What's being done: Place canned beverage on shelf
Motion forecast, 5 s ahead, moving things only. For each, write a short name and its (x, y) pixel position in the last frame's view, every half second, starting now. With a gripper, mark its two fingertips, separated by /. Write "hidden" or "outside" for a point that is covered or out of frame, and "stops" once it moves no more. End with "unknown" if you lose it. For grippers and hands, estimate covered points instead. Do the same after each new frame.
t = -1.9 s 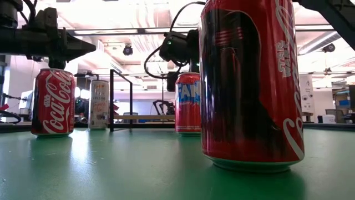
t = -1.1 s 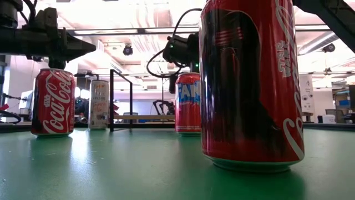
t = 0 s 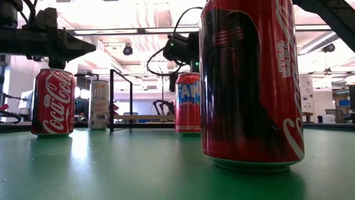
robot's right gripper: (185, 104)/(206, 105) (198, 103)/(224, 103) (221, 111)/(255, 106) (260, 87)/(301, 83) (335, 50)/outside outside outside outside outside outside outside

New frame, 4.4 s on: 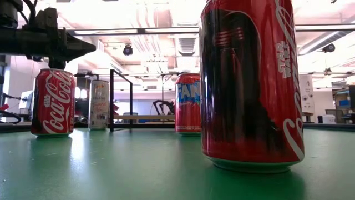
slim white beverage can: hidden hidden (331, 53) hidden hidden (191, 72) (187, 78) (186, 82) (185, 89) stops
robot's right gripper: outside outside (318, 65)/(342, 66) (232, 60)/(248, 64) (197, 62)/(211, 66) (177, 79)/(189, 82) (177, 78)/(186, 81) (177, 82)/(185, 84) (174, 88)/(183, 89) (174, 83)/(190, 85) (178, 78)/(200, 79)

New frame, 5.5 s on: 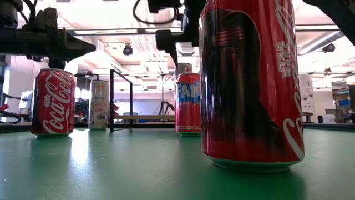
slim white beverage can: (184, 89) (184, 89) (184, 89) (184, 89) (183, 89) (174, 86) (174, 86) (175, 85) (174, 89) (175, 90) (174, 92)
robot's right gripper: (178, 79)/(204, 78) (174, 85)/(199, 84) (173, 92)/(196, 93) (171, 92)/(194, 94) (175, 93)/(189, 94) (169, 87)/(182, 90) (168, 86)/(183, 87) (168, 87)/(182, 88) (165, 90)/(179, 91) stops

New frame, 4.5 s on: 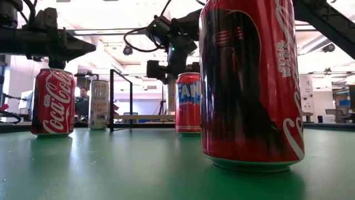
robot's right gripper: (167, 90)/(180, 91) (165, 92)/(179, 94) (164, 92)/(181, 92) (165, 73)/(185, 74) (168, 56)/(187, 67) (166, 63)/(182, 69) (169, 66)/(179, 73) (171, 70)/(177, 73) (173, 73)/(177, 74) (169, 80)/(174, 80) (166, 85)/(172, 87)

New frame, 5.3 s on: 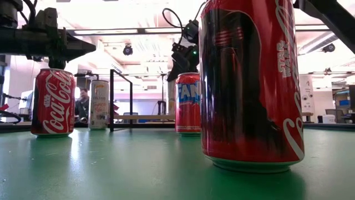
robot's right gripper: (167, 88)/(172, 89) (166, 88)/(173, 89) (166, 88)/(174, 89) (167, 88)/(176, 89) (165, 88)/(176, 90) (166, 87)/(177, 88) (167, 87)/(178, 87) (166, 86)/(177, 86) (164, 86)/(177, 87) (166, 86)/(182, 87) (171, 80)/(187, 83)

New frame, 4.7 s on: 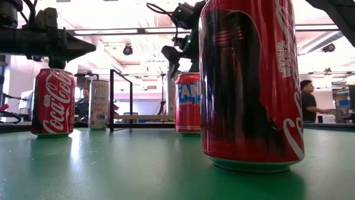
robot's right gripper: (170, 85)/(186, 86) (181, 79)/(195, 81) (211, 63)/(230, 67) (254, 43)/(280, 58) (294, 10)/(261, 43) (297, 4)/(235, 37) (282, 25)/(215, 56) (273, 21)/(208, 55) (280, 17)/(216, 50) (260, 48)/(206, 65) (255, 75)/(201, 90)

